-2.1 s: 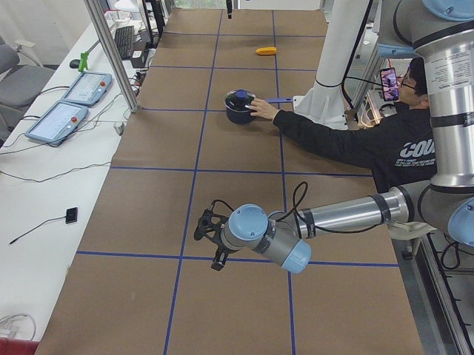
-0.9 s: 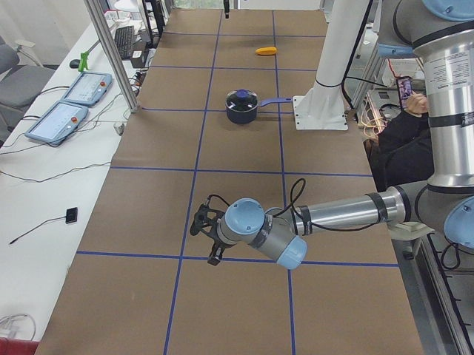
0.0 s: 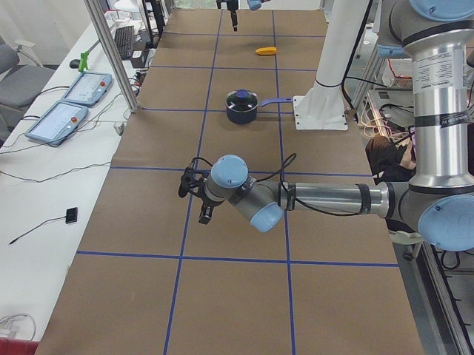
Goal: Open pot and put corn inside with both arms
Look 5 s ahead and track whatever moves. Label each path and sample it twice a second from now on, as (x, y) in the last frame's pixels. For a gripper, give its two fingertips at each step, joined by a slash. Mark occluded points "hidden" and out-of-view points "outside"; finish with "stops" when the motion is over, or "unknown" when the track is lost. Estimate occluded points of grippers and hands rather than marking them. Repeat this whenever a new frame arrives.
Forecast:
robot's left gripper: (202, 217)/(209, 193) (197, 194)/(202, 172) (201, 168)/(204, 147) (207, 149)/(209, 130) (209, 143)/(211, 125) (210, 141)/(212, 123) (210, 141)/(212, 124) (211, 141)/(212, 123) (211, 129)/(212, 112) (223, 113)/(223, 98) (233, 103)/(232, 89)
robot's right gripper: (236, 32)/(235, 27) (246, 40)/(245, 35) (254, 41)/(253, 37) (257, 47)/(255, 42) (261, 51)/(259, 46) (263, 53)/(261, 48) (264, 55)/(263, 51) (264, 55)/(263, 52) (262, 54)/(262, 52) (253, 54)/(252, 52) (240, 50)/(240, 47)

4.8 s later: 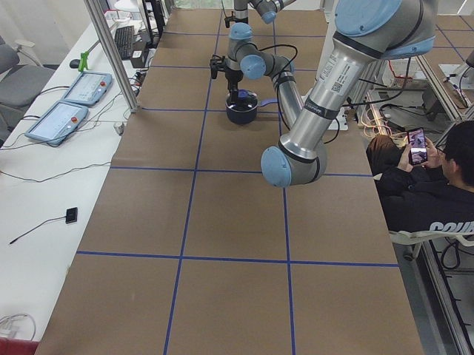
glass lid with blue knob: (241, 98) (241, 98) (241, 98) (241, 98) (241, 98) (241, 98) (242, 101) (243, 105) (243, 109) (240, 126) (236, 144)
yellow corn cob: hidden hidden hidden (234, 46) (234, 45) (234, 45) (232, 45) (229, 45) (227, 46) (230, 55) (233, 66)
robot's left gripper: (231, 105)/(230, 91) (237, 99)/(236, 86) (238, 96)/(237, 83) (238, 99)/(237, 87) (241, 101)/(241, 90) (243, 102)/(242, 92) (243, 101)/(243, 92) (244, 100)/(244, 92) (244, 110)/(246, 101) (239, 126)/(243, 117) (234, 146)/(239, 136)
robot's right gripper: (244, 51)/(243, 49) (235, 48)/(235, 46) (233, 48)/(232, 46) (232, 48)/(232, 46) (232, 48)/(232, 45) (232, 47)/(232, 45) (232, 48)/(232, 45) (228, 47)/(227, 45) (224, 48)/(224, 46) (225, 56)/(226, 53) (231, 70)/(231, 67)

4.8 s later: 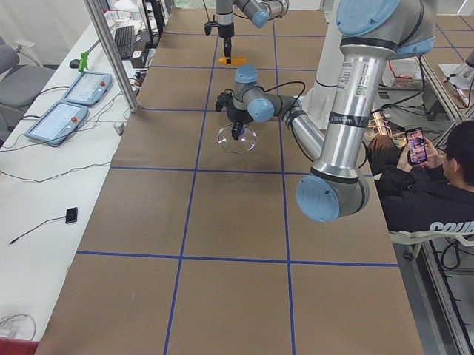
glass lid with blue knob: (237, 138) (233, 156) (232, 166) (232, 174) (232, 183) (231, 192) (231, 202) (230, 205) (228, 206) stops
yellow corn cob: (232, 61) (235, 77) (237, 86) (239, 95) (240, 101) (241, 105) (242, 109) stops
robot's left gripper: (236, 140)/(240, 130) (231, 158)/(237, 148) (230, 174)/(236, 162) (230, 179)/(236, 167) (230, 179)/(236, 168) (231, 187)/(237, 175) (229, 202)/(236, 190) (228, 208)/(235, 197) (226, 209)/(233, 197) stops
robot's right gripper: (229, 65)/(229, 62) (232, 82)/(232, 78) (231, 94)/(231, 89) (234, 100)/(234, 96) (237, 104)/(237, 100) (225, 96)/(226, 87) (214, 69)/(214, 62) (214, 47)/(213, 42) (214, 42)/(213, 37) stops

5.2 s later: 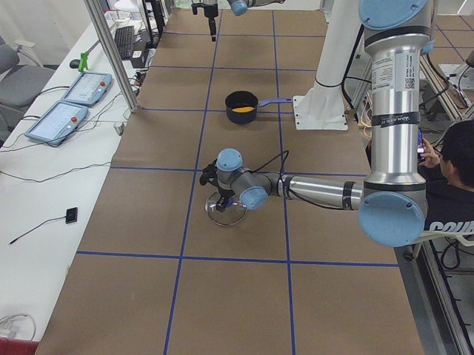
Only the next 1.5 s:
robot's left gripper: (223, 209)/(231, 196) (216, 205)/(226, 187) (211, 226)/(222, 205) (215, 248)/(226, 223)
robot's right gripper: (214, 42)/(213, 37) (213, 34)/(212, 29) (217, 22)/(216, 17) (224, 10)/(224, 6)

